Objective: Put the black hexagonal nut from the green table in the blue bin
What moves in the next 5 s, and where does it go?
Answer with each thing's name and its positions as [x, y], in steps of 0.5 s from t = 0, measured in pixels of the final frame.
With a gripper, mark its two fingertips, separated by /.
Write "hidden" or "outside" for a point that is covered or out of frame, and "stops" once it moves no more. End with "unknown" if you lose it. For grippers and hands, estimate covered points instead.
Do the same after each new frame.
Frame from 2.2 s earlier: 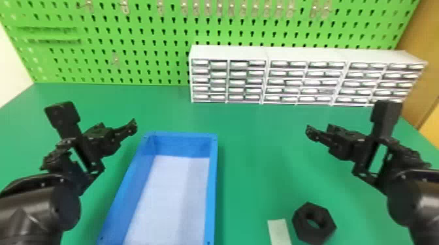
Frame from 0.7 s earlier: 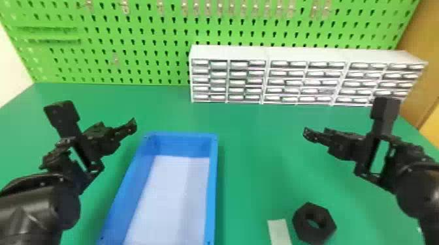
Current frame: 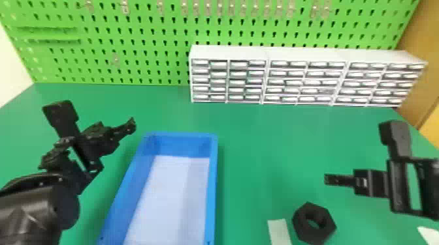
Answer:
robot's right gripper: [324, 179]/[346, 181] [340, 197]/[365, 199] [343, 201]/[369, 202] [322, 198]/[346, 197] [315, 201]/[339, 200] [319, 206]/[344, 205] [318, 209]/[343, 208] [314, 211]/[338, 210] [318, 215]/[343, 214] [320, 216]/[345, 214] [321, 216]/[346, 216]

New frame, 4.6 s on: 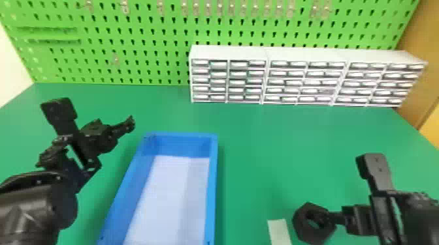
black hexagonal nut: [314, 223] [314, 223] [316, 225] [317, 227] [317, 229] [317, 232] [320, 230] [318, 228] [327, 221] [342, 196] [333, 153]
robot's right gripper: [320, 216]/[345, 214] [321, 217]/[346, 217] [320, 224]/[345, 224] [319, 226]/[344, 225] [318, 228]/[343, 227] [319, 231]/[343, 231] [322, 228]/[332, 228] [320, 226]/[331, 225] [331, 219]/[341, 218] [346, 195]/[357, 194] [337, 149]/[347, 145]

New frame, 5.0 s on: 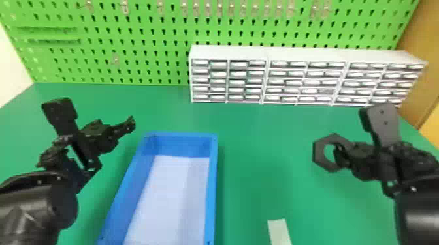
black hexagonal nut: [333, 153] [305, 131] [277, 109] [247, 112] [217, 120] [187, 138] [174, 149] [171, 160] stops
robot's right gripper: [337, 149]/[347, 145] [312, 108]/[322, 105] [280, 100]/[288, 99] [248, 105]/[255, 102] [217, 116]/[224, 112] [185, 135]/[191, 130] [174, 145]/[180, 140] [174, 147]/[180, 141] [171, 152]/[185, 139] [171, 152]/[185, 140] [197, 143]/[212, 132]

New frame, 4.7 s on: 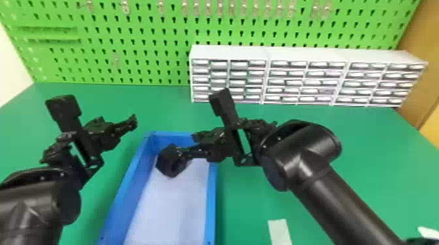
robot's left gripper: [103, 120]/[134, 117] [100, 123]/[131, 120] [101, 128]/[132, 123] [98, 130]/[130, 124] [89, 134]/[121, 128] [87, 134]/[120, 129] [89, 134]/[121, 128] stops
robot's right gripper: [174, 151]/[188, 138] [223, 133]/[240, 125] [285, 130]/[305, 125] [338, 136]/[361, 136] [347, 134]/[370, 135] [338, 143]/[361, 144] [338, 148]/[360, 149] [332, 147]/[354, 148] [330, 148]/[353, 148] [329, 145]/[352, 146] [329, 145]/[351, 145]

